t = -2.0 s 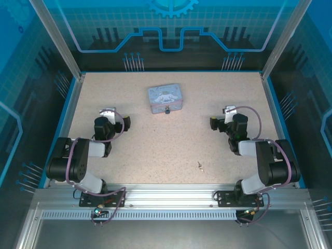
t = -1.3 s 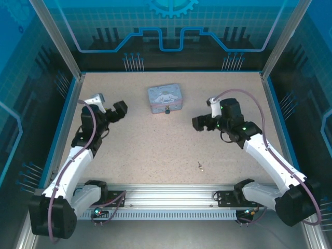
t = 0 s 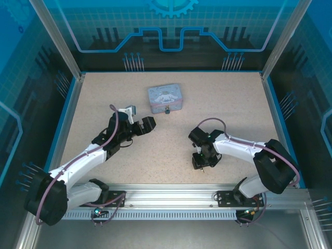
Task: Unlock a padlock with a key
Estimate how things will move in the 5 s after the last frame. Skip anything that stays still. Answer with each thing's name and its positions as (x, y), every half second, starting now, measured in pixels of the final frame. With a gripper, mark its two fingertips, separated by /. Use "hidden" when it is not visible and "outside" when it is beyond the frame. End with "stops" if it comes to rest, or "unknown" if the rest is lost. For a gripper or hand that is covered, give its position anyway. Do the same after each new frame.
small silver keys on ring: (201, 167) hidden hidden hidden hidden (176, 118) (176, 116) (176, 115) (176, 116) (176, 117) (174, 114)
robot's left gripper: (139, 123)/(153, 119) (138, 123)/(152, 119) (138, 123)/(152, 119) (150, 112)/(159, 111) (172, 109)/(177, 110) (176, 110)/(176, 110) (174, 107)/(174, 107) (176, 105)/(176, 105) (176, 105)/(176, 105) (176, 105)/(176, 105) (157, 101)/(167, 103)
robot's right gripper: (198, 165)/(205, 164) (199, 165)/(203, 164) (197, 161)/(197, 161) (188, 130)/(188, 130) (179, 115)/(179, 115) (177, 115)/(177, 115) (181, 112)/(183, 110) (177, 114)/(178, 111) (176, 113)/(176, 111) (176, 111)/(176, 111) (182, 113)/(182, 113)

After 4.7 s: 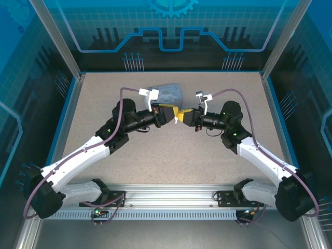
light blue tin box: (165, 99) (165, 99) (165, 99) (165, 99) (165, 99) (166, 102) (167, 109) (166, 117) stops
small silver keys on ring: (176, 118) (173, 111) (170, 104) (170, 98) (170, 96) (171, 100) (172, 108) (170, 120) (169, 122) (170, 119) (170, 118)
small blue padlock: hidden hidden (168, 110) (168, 110) (168, 111) (168, 114) (169, 121) (169, 131) stops
robot's left gripper: (172, 104)/(176, 106) (148, 107)/(160, 107) (136, 119)/(150, 113) (139, 103)/(154, 96) (140, 108)/(154, 101) (142, 108)/(155, 103) (144, 119)/(157, 113) (141, 129)/(155, 122) (143, 133)/(157, 128) (156, 140)/(169, 141) (160, 135)/(172, 136)
robot's right gripper: (178, 111)/(178, 111) (182, 115)/(182, 115) (172, 105)/(172, 105) (172, 94)/(172, 94) (173, 95)/(173, 95) (174, 97)/(174, 97) (175, 106)/(175, 106) (171, 120)/(171, 120) (173, 119)/(173, 119) (173, 118)/(173, 118) (174, 116)/(174, 116)

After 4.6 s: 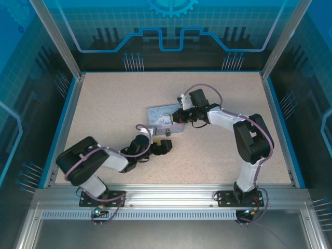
small silver keys on ring: (170, 119) (170, 117) (170, 116) (170, 116) (170, 116) (170, 116) (170, 116) (170, 116) (170, 116) (170, 116) (170, 113)
small blue padlock: (168, 133) (168, 133) (168, 132) (168, 131) (170, 130) (169, 130) (171, 129) stops
robot's left gripper: (157, 139)/(171, 140) (160, 134)/(172, 135) (162, 132)/(175, 132) (164, 129)/(177, 131) (168, 130)/(179, 131) (168, 130)/(177, 129) (169, 129)/(177, 128) (172, 129)/(178, 128) (172, 130)/(175, 130) (169, 129)/(175, 128) (159, 128)/(168, 126)
robot's right gripper: (173, 117)/(173, 117) (174, 115)/(174, 115) (174, 114)/(174, 114) (174, 114)/(174, 114) (173, 114)/(173, 114) (173, 114)/(173, 114) (173, 114)/(173, 114) (172, 114)/(172, 114) (172, 114)/(172, 114) (172, 114)/(172, 114) (175, 108)/(175, 108)

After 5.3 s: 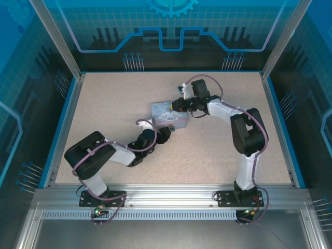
small silver keys on ring: (170, 108) (166, 114) (164, 120) (164, 118) (163, 118) (163, 119) (165, 121) (168, 119) (169, 117) stops
small blue padlock: (172, 128) (171, 129) (170, 130) (171, 131) (170, 131) (170, 132) (170, 134) (170, 134) (171, 133) stops
robot's left gripper: (155, 128)/(166, 126) (150, 125)/(163, 123) (150, 134)/(163, 135) (148, 136)/(162, 136) (146, 135)/(161, 136) (148, 136)/(162, 138) (155, 134)/(169, 137) (159, 133)/(173, 135) (163, 131)/(177, 133) (169, 131)/(181, 134) (171, 131)/(183, 134)
robot's right gripper: (172, 106)/(172, 106) (167, 111)/(167, 111) (166, 121)/(166, 121) (166, 110)/(166, 110) (165, 110)/(165, 110) (165, 119)/(165, 119) (165, 120)/(165, 120) (171, 116)/(171, 116) stops

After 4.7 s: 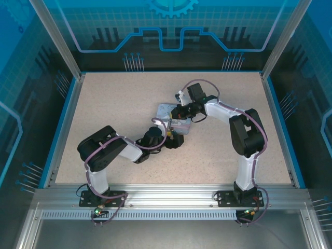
small silver keys on ring: (170, 117) (170, 117) (170, 117) (170, 117) (177, 116) (185, 136) (186, 141) (184, 139) (183, 137) stops
small blue padlock: (173, 132) (173, 131) (174, 131) (176, 131) (178, 131) (179, 130) stops
robot's left gripper: (170, 131)/(183, 134) (172, 130)/(184, 132) (174, 130)/(181, 131) (176, 131)/(179, 131) (177, 131)/(178, 131) (176, 127)/(177, 127) stops
robot's right gripper: (172, 116)/(172, 116) (172, 116)/(172, 116) (171, 116)/(171, 116) (171, 116)/(171, 116) (173, 115)/(173, 115) (188, 135)/(188, 135) (188, 141)/(188, 141) (186, 138)/(186, 138) (184, 135)/(184, 135) stops

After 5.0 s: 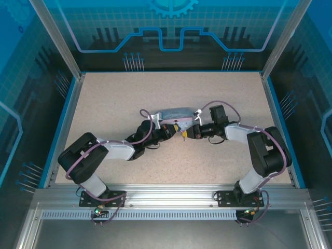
small silver keys on ring: (183, 135) (184, 134) (185, 133) (185, 131) (187, 131) (191, 130) (187, 126) (186, 127) stops
robot's right gripper: (184, 133)/(184, 133) (185, 133)/(185, 133) (186, 132)/(186, 132) (187, 129)/(187, 129) (190, 131)/(190, 131) (194, 127)/(194, 127) (190, 123)/(190, 123) (189, 123)/(189, 123) stops

